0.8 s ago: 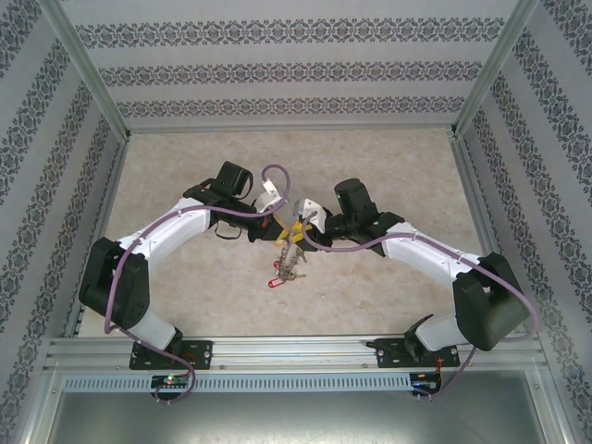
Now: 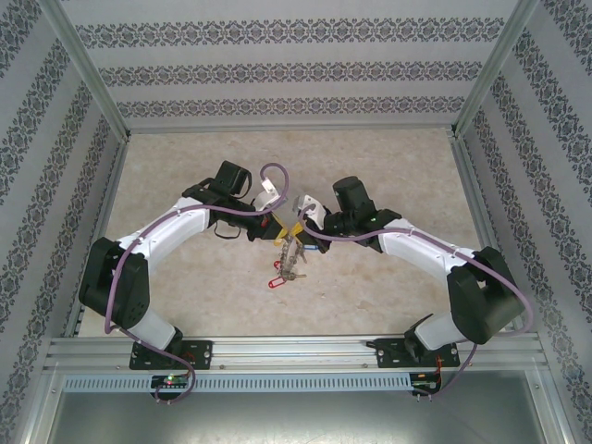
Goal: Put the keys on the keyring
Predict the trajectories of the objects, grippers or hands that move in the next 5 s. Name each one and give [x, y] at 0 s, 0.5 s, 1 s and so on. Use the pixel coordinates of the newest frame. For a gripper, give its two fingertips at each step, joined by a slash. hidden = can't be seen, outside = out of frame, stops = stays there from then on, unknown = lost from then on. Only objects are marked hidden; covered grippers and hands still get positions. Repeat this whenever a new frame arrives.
large metal keyring with tagged keys: [289, 257] [292, 250] [290, 247] [293, 249] [297, 238] [301, 228] [295, 226] [296, 230] [294, 229] [293, 228] [306, 203]
robot's left gripper: [286, 232]/[286, 232] [286, 230]/[286, 230] [284, 230]/[284, 230] [285, 226]/[285, 226] [293, 213]/[293, 213] [299, 203]/[299, 203] [295, 205]/[295, 205] [295, 208]/[295, 208] [295, 207]/[295, 207] [287, 210]/[297, 197] [243, 186]/[258, 173]
robot's right gripper: [293, 233]/[293, 233] [294, 227]/[295, 227] [290, 231]/[290, 230] [289, 227]/[290, 227] [300, 219]/[305, 205] [313, 234]/[320, 218] [299, 232]/[311, 213] [294, 218]/[300, 208] [300, 215]/[302, 211] [306, 209]/[307, 208] [317, 184]/[317, 183]

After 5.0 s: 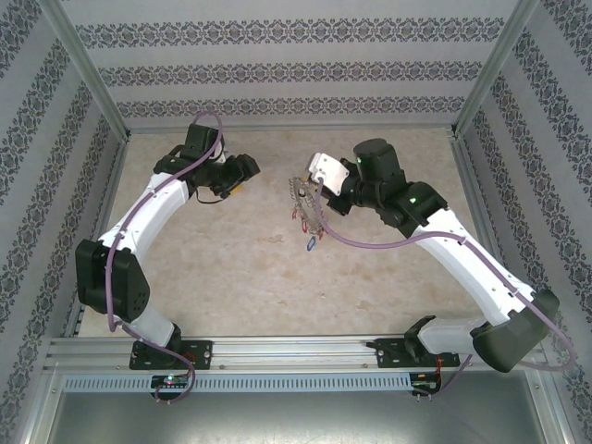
large metal keyring with tagged keys: [306, 203] [303, 188] [296, 201] [258, 203] [234, 212] [257, 231] [267, 235] stops
robot's left gripper: [242, 185]/[258, 173] [198, 184]/[220, 177] [186, 179]/[210, 173] [155, 185]/[180, 176] [150, 196]/[174, 185] [157, 202]/[181, 191] [150, 202]/[183, 190] [163, 196]/[198, 195] [176, 210]/[207, 211] [171, 211]/[202, 211] [171, 211]/[202, 210]
robot's right gripper: [317, 183]/[318, 183] [318, 164]/[318, 163] [314, 173]/[314, 172] [258, 188]/[258, 188] [255, 201]/[255, 201] [295, 229]/[296, 228] [306, 226]/[320, 210] [377, 189]/[411, 180] [382, 211]/[412, 211] [387, 201]/[418, 203] [385, 200]/[416, 201]

